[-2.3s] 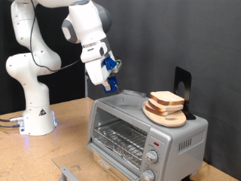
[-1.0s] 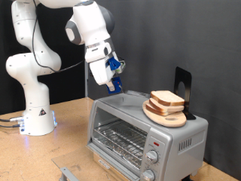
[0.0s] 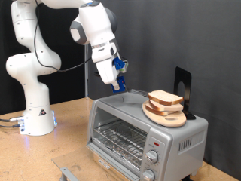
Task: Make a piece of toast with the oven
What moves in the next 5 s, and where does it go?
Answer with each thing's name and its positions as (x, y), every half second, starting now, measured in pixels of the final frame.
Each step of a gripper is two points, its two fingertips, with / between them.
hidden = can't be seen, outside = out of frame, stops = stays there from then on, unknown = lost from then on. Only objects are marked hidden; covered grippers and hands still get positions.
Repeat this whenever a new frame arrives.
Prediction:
spatula with blue grip block: (124, 85) (124, 84) (124, 83) (123, 83) (122, 83) (123, 87) (126, 93) (131, 94) (136, 93) (140, 95) (144, 96)
gripper: (118, 88)/(120, 84) (118, 87)/(120, 83) (118, 87)/(120, 83) (118, 85)/(120, 82) (116, 86)/(118, 83) (115, 90)/(118, 86) (119, 98)/(122, 93) (125, 99)/(127, 95) (130, 97)/(132, 93) (135, 99)/(136, 94) (140, 101)/(141, 96)

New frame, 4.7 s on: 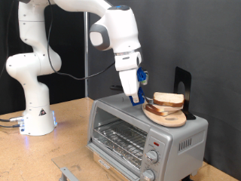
slice of bread: (168, 100) (168, 98) (165, 97) (162, 94) (153, 83) (146, 84) (123, 86) (108, 87) (98, 91) (89, 107) (84, 120)
spatula with blue grip block: (142, 96) (146, 95) (144, 93) (140, 89) (131, 80) (124, 81) (101, 83) (87, 84) (77, 88) (68, 103) (63, 115)
gripper: (137, 101)/(138, 96) (142, 100)/(142, 95) (142, 97)/(143, 92) (134, 92)/(136, 89) (125, 83)/(127, 80) (119, 85)/(120, 81) (96, 87)/(98, 83) (74, 88)/(79, 84) (71, 91)/(75, 87) (58, 110)/(64, 106) (53, 121)/(59, 115)

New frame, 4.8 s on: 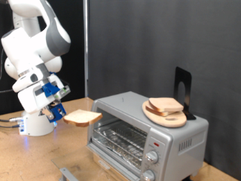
slice of bread: (82, 118) (86, 123) (89, 126) (92, 131) (98, 137) (106, 139) (110, 140) (111, 139) (105, 138) (106, 135) (110, 135)
spatula with blue grip block: (62, 112) (64, 118) (66, 122) (69, 127) (77, 134) (85, 136) (89, 137) (90, 135) (84, 136) (86, 132) (89, 129)
gripper: (54, 117)/(60, 112) (56, 125)/(61, 120) (60, 126)/(63, 121) (63, 132)/(64, 127) (72, 141)/(71, 135) (80, 142)/(80, 137) (88, 140)/(87, 135) (87, 139)/(85, 135) (80, 140)/(78, 136) (81, 136)/(79, 132) (86, 130)/(84, 126)

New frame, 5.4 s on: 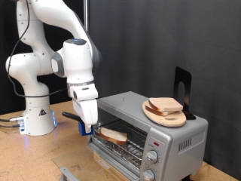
slice of bread: (113, 136) (128, 134) (131, 134) stops
spatula with blue grip block: (91, 127) (93, 127) (93, 127) (86, 120) (78, 113) (75, 106) (89, 95) (102, 84) (108, 80) (119, 71) (124, 73)
gripper: (87, 131)/(84, 127) (89, 129)/(86, 125) (89, 130)/(87, 126) (70, 131)/(70, 127) (68, 128)/(69, 123) (69, 109)/(69, 106) (75, 104)/(76, 101) (99, 88)/(99, 85) (104, 85)/(104, 82) (116, 74)/(114, 72) (121, 73)/(119, 71)

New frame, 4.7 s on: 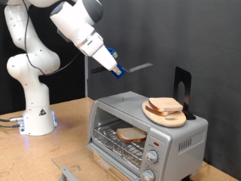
spatula with blue grip block: (122, 70) (125, 74) (127, 80) (129, 90) (130, 96) (131, 97) (132, 98) (133, 96) stops
gripper: (119, 73)/(117, 71) (122, 74)/(120, 71) (124, 83)/(122, 81) (126, 92)/(124, 89) (126, 99)/(123, 93) (127, 101)/(123, 96) (129, 102)/(123, 99) (132, 99)/(126, 97) (133, 93)/(127, 91) (133, 86)/(128, 85) (130, 84)/(125, 82)

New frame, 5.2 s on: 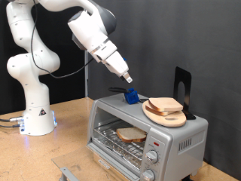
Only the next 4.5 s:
gripper: (130, 82)/(125, 80) (114, 78)/(109, 75) (105, 78)/(100, 75) (81, 81)/(79, 76) (71, 82)/(69, 78) (61, 97)/(62, 90) (52, 107)/(57, 100) (46, 105)/(56, 88) (51, 101)/(58, 81) (40, 108)/(48, 86)

